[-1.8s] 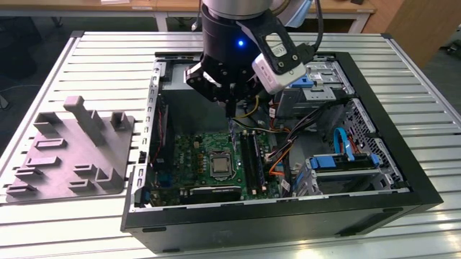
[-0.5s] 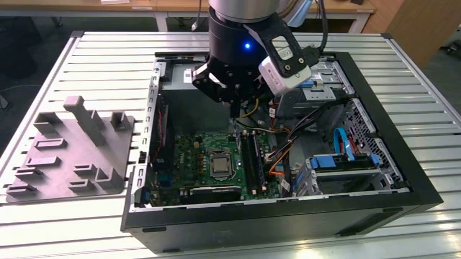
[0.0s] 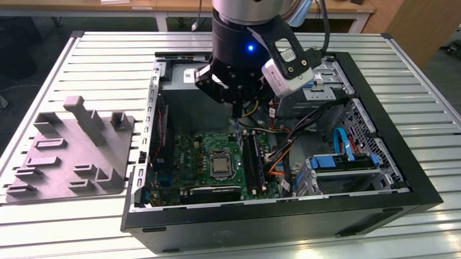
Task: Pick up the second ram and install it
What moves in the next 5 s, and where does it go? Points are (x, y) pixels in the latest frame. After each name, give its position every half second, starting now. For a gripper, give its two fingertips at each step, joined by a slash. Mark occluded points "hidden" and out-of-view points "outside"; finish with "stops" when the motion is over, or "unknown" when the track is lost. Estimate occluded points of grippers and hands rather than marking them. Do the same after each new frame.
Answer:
RAM stick: (238, 129) (239, 131) (241, 133) (241, 134) (241, 136) (242, 138) (243, 139) (244, 141) (245, 142) stops
gripper: (238, 118)/(237, 118) (238, 119)/(238, 120) (240, 121)/(239, 121) (240, 122)/(240, 122) (240, 124)/(239, 125) (240, 126)/(240, 127) (242, 128)/(241, 128) (243, 129)/(242, 129) (245, 130)/(244, 130) stops

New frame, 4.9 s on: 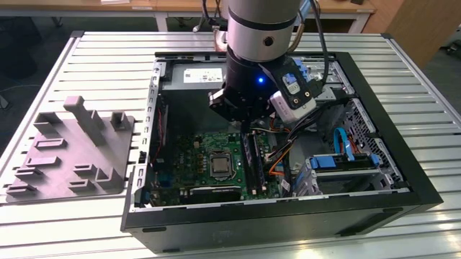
RAM stick: (247, 144) (248, 145) (249, 146) (250, 147) (250, 148) (252, 149) (254, 150) (255, 151) stops
gripper: (246, 132)/(245, 132) (247, 133)/(246, 133) (248, 134)/(247, 134) (249, 135)/(248, 135) (249, 136)/(249, 137) (251, 138)/(251, 138) (254, 138)/(253, 139) (255, 140)/(255, 140) (257, 141)/(256, 141) stops

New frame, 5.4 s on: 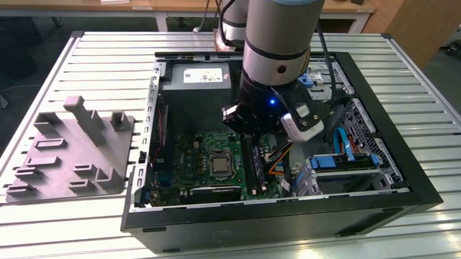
gripper: (256, 145)/(255, 145) (256, 146)/(255, 146) (255, 147)/(255, 147) (255, 148)/(254, 148) (254, 149)/(254, 149) (254, 151)/(253, 151) stops

